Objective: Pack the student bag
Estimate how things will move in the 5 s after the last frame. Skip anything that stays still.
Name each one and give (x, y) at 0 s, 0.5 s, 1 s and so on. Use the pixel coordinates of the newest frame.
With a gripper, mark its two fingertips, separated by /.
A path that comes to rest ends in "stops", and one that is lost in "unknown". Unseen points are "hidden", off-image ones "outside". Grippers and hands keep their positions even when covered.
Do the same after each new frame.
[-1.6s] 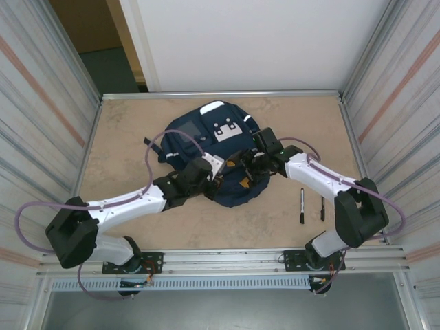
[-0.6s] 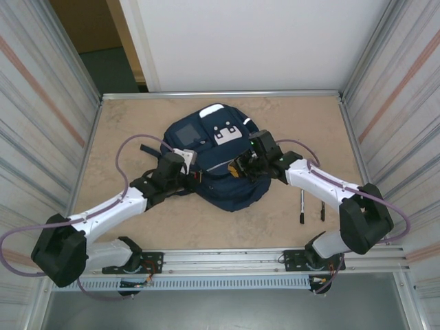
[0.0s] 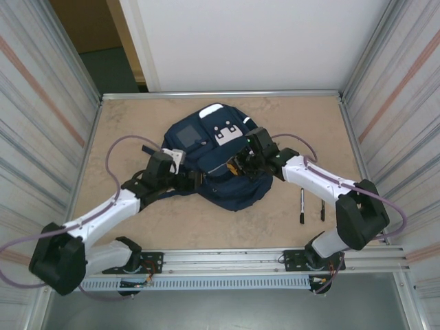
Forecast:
white marker with black cap: (302, 206) (302, 206) (302, 206) (302, 206) (302, 206) (297, 205) (283, 185) (260, 168) (237, 163) (226, 160) (221, 160)
robot's left gripper: (159, 169)/(184, 169) (192, 164)/(209, 182) (207, 157)/(211, 160) (202, 154)/(204, 155) (200, 154)/(202, 155) (201, 152)/(203, 153) (202, 149)/(203, 150) (201, 143)/(203, 144) (205, 142)/(207, 143) (206, 145)/(208, 145) (204, 148)/(205, 148)
robot's right gripper: (229, 164)/(230, 166) (225, 159)/(228, 163) (233, 155)/(236, 161) (280, 168)/(295, 179) (301, 192)/(312, 198) (302, 198)/(303, 199) (298, 175)/(299, 176) (267, 156)/(268, 157) (241, 157)/(241, 158) (232, 157)/(232, 158) (228, 148)/(231, 159)

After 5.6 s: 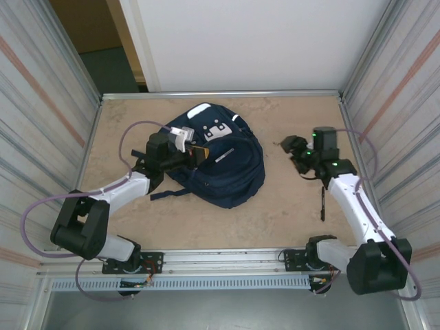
black pen: (322, 204) (322, 204) (322, 204) (319, 201) (316, 198) (310, 191) (295, 170) (263, 167) (275, 163) stops
robot's left gripper: (196, 144)/(197, 144) (193, 141)/(194, 140) (193, 150)/(195, 151) (191, 152)/(193, 152) (191, 152)/(192, 152) (191, 153)/(192, 153) (193, 150)/(194, 150) (195, 145)/(196, 145) (192, 146)/(193, 146) (193, 152)/(194, 152) (191, 154)/(192, 154)
robot's right gripper: (283, 144)/(291, 156) (328, 185)/(342, 207) (321, 203)/(333, 225) (318, 199)/(332, 217) (318, 203)/(322, 207) (312, 193)/(313, 195) (297, 170)/(298, 171) (258, 167)/(258, 167) (274, 150)/(285, 159) (274, 153)/(286, 154) (277, 160)/(279, 160)

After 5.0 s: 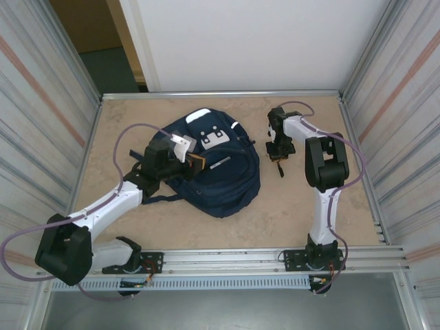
black pen: (278, 162) (274, 144) (247, 161) (230, 171) hidden hidden hidden hidden hidden hidden hidden
robot's left gripper: (191, 154)/(192, 154) (192, 155)/(193, 155) (189, 154)/(190, 154) (193, 159)/(194, 159) (191, 161)/(192, 161) (182, 163)/(189, 163) (159, 174)/(175, 170) (164, 183)/(180, 177) (174, 183)/(179, 180) (180, 174)/(180, 174) (188, 172)/(188, 172)
robot's right gripper: (277, 160)/(279, 160) (273, 139)/(274, 139) (244, 143)/(245, 141) (224, 175)/(224, 172) (219, 179)/(218, 168) (215, 177)/(220, 156) (226, 164)/(245, 145) (233, 173)/(253, 171) (238, 178)/(247, 179) (243, 161)/(250, 161) (242, 168)/(254, 167)

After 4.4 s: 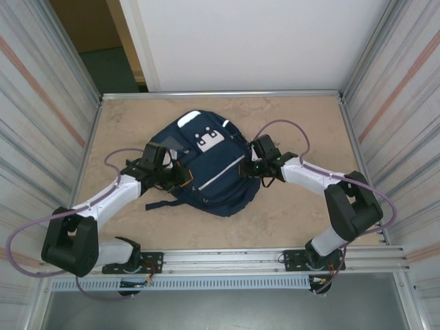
navy blue backpack: (206, 163) (206, 162) (207, 161) (211, 159) (214, 159) (213, 161) (211, 163) (210, 165) (209, 166) (207, 166) (205, 166)
robot's left gripper: (179, 175)/(179, 175) (188, 172)/(188, 172) (195, 168)/(195, 168) (203, 168)/(203, 168) (204, 168)/(204, 168) (201, 170)/(201, 170) (195, 173)/(195, 173) (184, 174)/(184, 174) (179, 172)/(183, 168) (158, 178)/(169, 161) (169, 182)/(171, 179)
robot's right gripper: (243, 169)/(249, 169) (244, 155)/(255, 155) (219, 193)/(231, 190) (209, 188)/(221, 186) (218, 184)/(226, 183) (221, 187)/(223, 186) (221, 194)/(222, 194) (223, 197)/(223, 197) (215, 199)/(216, 199) (187, 196)/(187, 196) (184, 195)/(184, 195)

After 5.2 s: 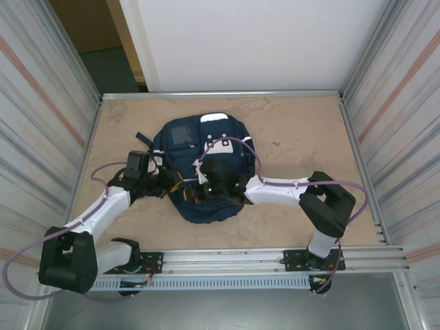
navy blue backpack: (205, 166) (210, 162) (209, 162) (208, 162) (208, 162) (212, 160) (212, 160) (206, 161) (203, 162) (205, 163) (207, 164)
robot's left gripper: (167, 181)/(169, 179) (171, 178)/(173, 176) (151, 167)/(161, 154) (153, 189)/(162, 176) (157, 181)/(157, 180) (162, 177)/(162, 177) (161, 160)/(166, 153) (158, 189)/(165, 179) (163, 183)/(163, 182) (161, 180)/(163, 178) (141, 168)/(148, 158)
robot's right gripper: (185, 194)/(185, 194) (207, 194)/(207, 193) (186, 186)/(186, 186) (180, 189)/(180, 189) (177, 193)/(178, 193) (196, 193)/(196, 193) (191, 187)/(192, 187) (179, 191)/(179, 191) (184, 193)/(184, 193) (202, 197)/(202, 196) (187, 198)/(187, 198)

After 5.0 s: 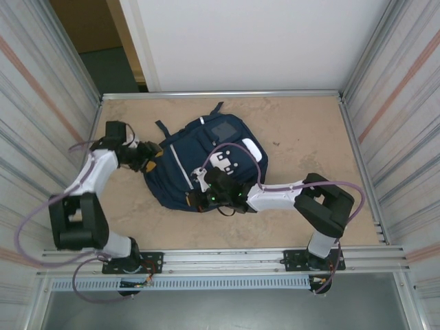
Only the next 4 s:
navy blue backpack: (207, 164) (208, 165) (208, 165) (214, 162) (218, 161) stops
robot's left gripper: (141, 168)/(148, 158) (154, 191)/(159, 184) (160, 186)/(160, 185) (166, 180)/(167, 180) (151, 171)/(166, 159) (122, 171)/(146, 163) (118, 167)/(144, 164) (115, 165)/(139, 160) (119, 160)/(142, 155)
robot's right gripper: (187, 198)/(187, 198) (183, 202)/(184, 201) (189, 201)/(189, 201) (205, 190)/(205, 190) (223, 186)/(232, 180) (299, 146)/(326, 152) (310, 168)/(334, 176) (301, 153)/(324, 158) (299, 154)/(321, 158)

